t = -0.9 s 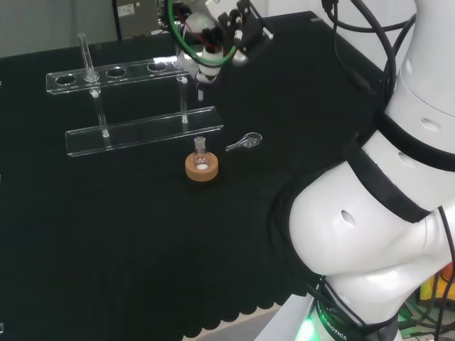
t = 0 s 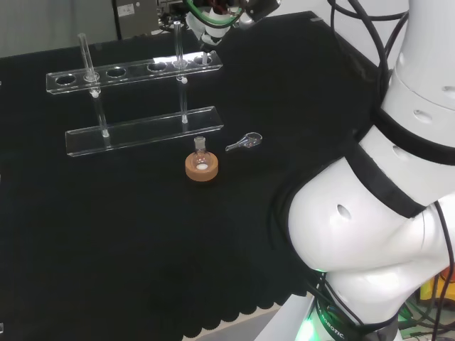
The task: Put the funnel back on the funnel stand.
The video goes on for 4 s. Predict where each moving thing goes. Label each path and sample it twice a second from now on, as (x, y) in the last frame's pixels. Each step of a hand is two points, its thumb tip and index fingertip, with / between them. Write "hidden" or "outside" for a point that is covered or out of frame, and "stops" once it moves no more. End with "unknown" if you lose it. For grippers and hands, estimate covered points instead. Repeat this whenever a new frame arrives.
translucent plastic funnel: (203, 35) (203, 28) (204, 24) (205, 27) (205, 34) (205, 40) (202, 55) stops
robot hand: (207, 47)/(202, 30) (205, 40)/(202, 23) (205, 36)/(202, 19) (206, 39)/(203, 22) (206, 45)/(203, 28) (206, 54)/(203, 35) (204, 55)/(201, 31) (205, 50)/(204, 27) (214, 42)/(215, 19)

